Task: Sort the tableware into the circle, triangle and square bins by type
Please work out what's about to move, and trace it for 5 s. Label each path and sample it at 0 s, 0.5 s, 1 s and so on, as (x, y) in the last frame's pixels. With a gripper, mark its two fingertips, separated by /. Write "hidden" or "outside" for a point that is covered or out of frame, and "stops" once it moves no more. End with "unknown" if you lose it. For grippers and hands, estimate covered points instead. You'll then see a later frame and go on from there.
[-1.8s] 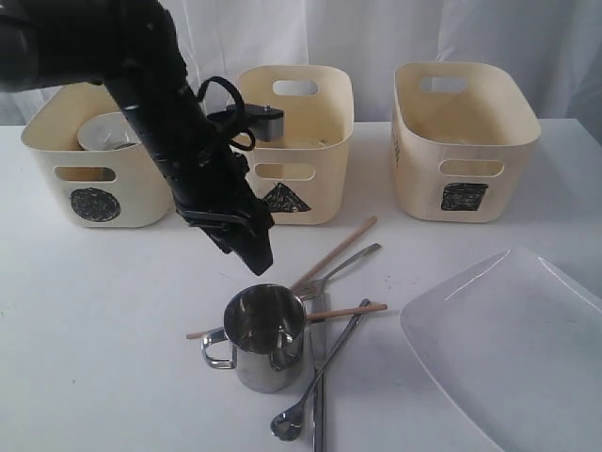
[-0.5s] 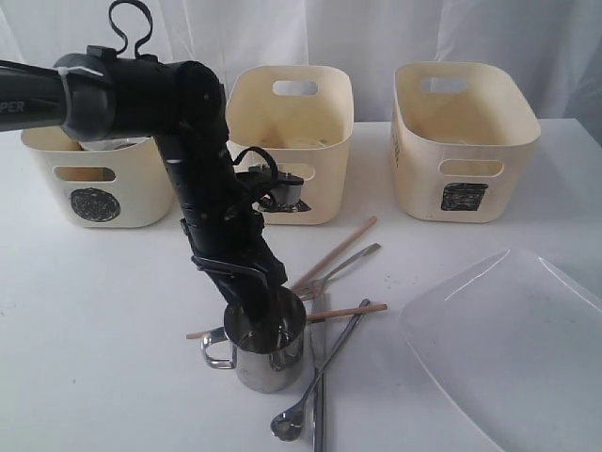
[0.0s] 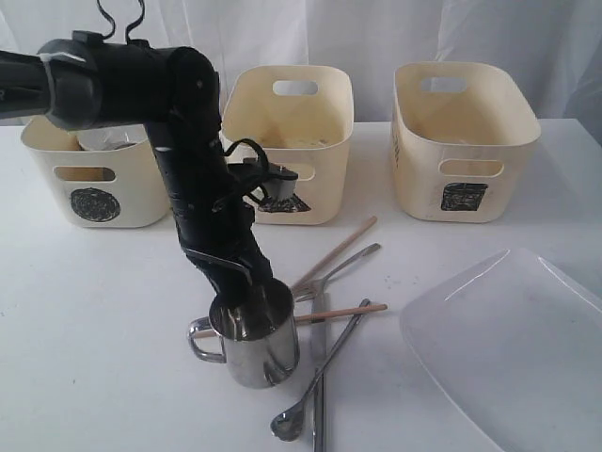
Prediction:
steel mug: (252, 332) (211, 237) (124, 105) (94, 60) (107, 90) (114, 105) (120, 119) stops
robot's left gripper: (242, 299)/(247, 302) (201, 209)/(206, 212) (90, 64)/(97, 67) (74, 40)/(81, 43) (88, 68)/(94, 70) (90, 90)/(109, 96) (64, 61)/(90, 66) (16, 29)/(42, 33) outside outside outside

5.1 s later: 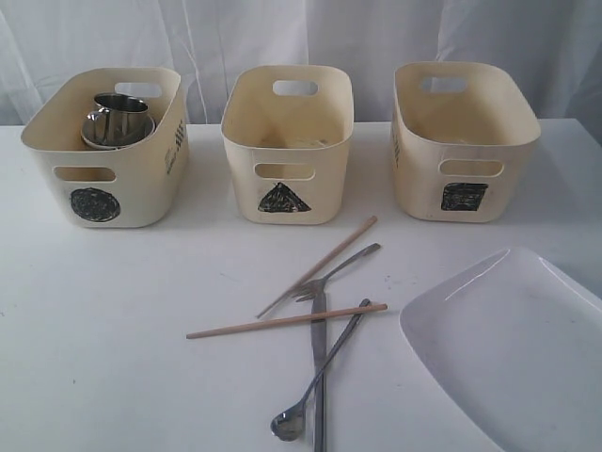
robot's right gripper: outside outside outside outside outside outside outside outside (429, 144)/(467, 123) (387, 200)/(425, 181) (360, 199)/(411, 204)

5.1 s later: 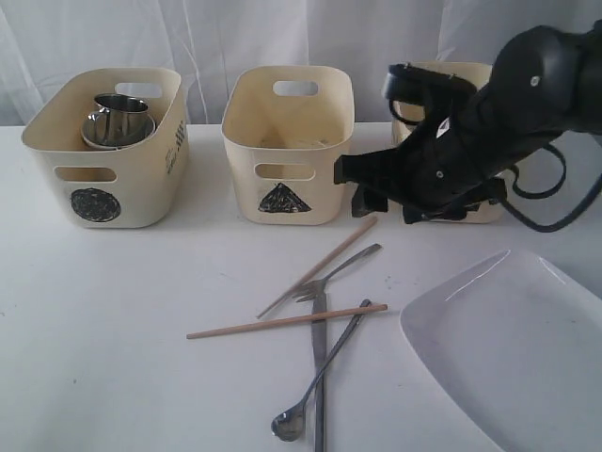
robot's right gripper: (351, 210)/(401, 216) (334, 217)/(378, 233) (336, 242)/(381, 253) (325, 314)/(350, 274) (338, 328)/(341, 280) (336, 329)/(338, 281) (331, 327)/(333, 280) (332, 329)/(334, 283) (332, 329)/(334, 283) (338, 331)/(343, 285) (339, 325)/(342, 295)

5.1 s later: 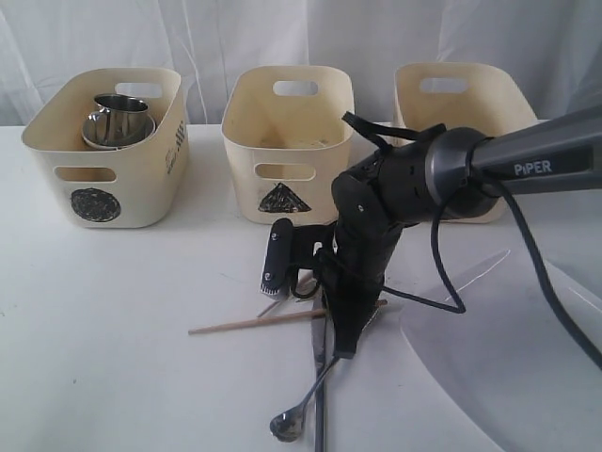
wooden chopstick: (288, 317) (293, 286) (284, 236) (292, 116) (289, 54) (303, 130) (298, 167) stops
wooden chopstick: (318, 266) (311, 240) (308, 229) stops
robot's right gripper: (340, 319)/(342, 302) (338, 290)/(339, 284) (338, 268)/(340, 262) (310, 178)/(315, 174) (283, 78)/(288, 76) (272, 96)/(304, 87) (333, 63)/(372, 45) (316, 240)/(352, 221) (305, 242)/(346, 237) (338, 240)/(375, 256) (330, 238)/(363, 259)

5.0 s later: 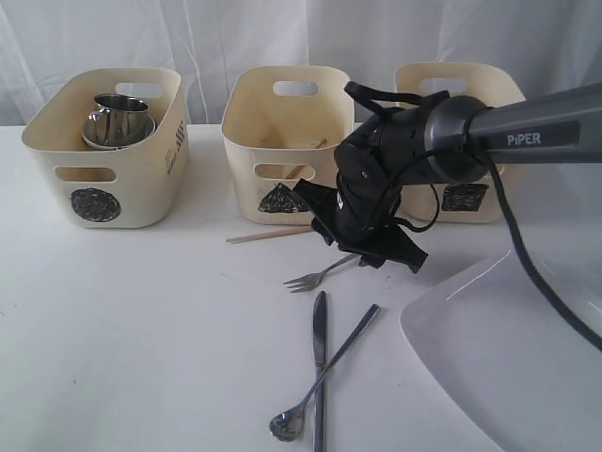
small steel fork: (332, 267) (332, 267) (332, 267) (333, 268) (335, 269) (333, 247) (341, 205) (331, 145) (302, 75) (293, 61) (293, 65)
robot's right gripper: (330, 238)/(363, 259) (334, 237)/(365, 257) (331, 245)/(362, 264) (331, 249)/(362, 268) (343, 258)/(347, 261) (334, 239)/(338, 242) (344, 196)/(349, 198) (342, 138)/(348, 140) (297, 48)/(303, 49) (284, 42)/(289, 42) (286, 45)/(291, 45)

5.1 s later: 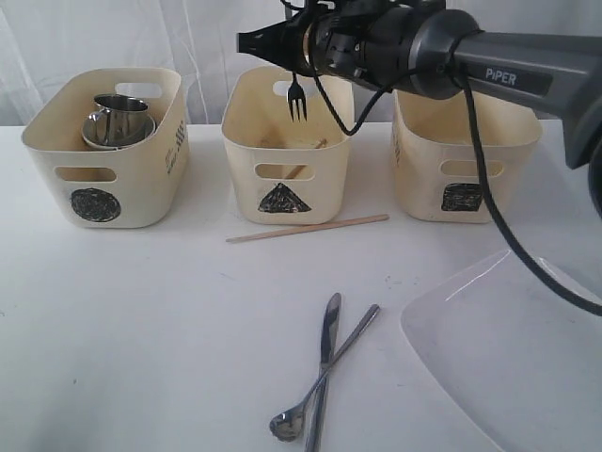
small steel fork: (293, 66) (299, 129) (307, 170) stops
long steel spoon: (324, 376) (324, 376) (324, 376) (324, 376) (324, 376) (324, 376) (324, 376) (329, 378) (335, 380) (335, 381) (324, 373)
robot's right gripper: (285, 48)/(290, 48) (272, 50)/(302, 51) (319, 79)/(354, 76) (319, 312)/(355, 297) (323, 340)/(363, 351) (328, 352)/(364, 373) (330, 348)/(364, 370) (326, 347)/(359, 368) (337, 358)/(364, 374) (345, 363)/(355, 369) (330, 358)/(336, 361)

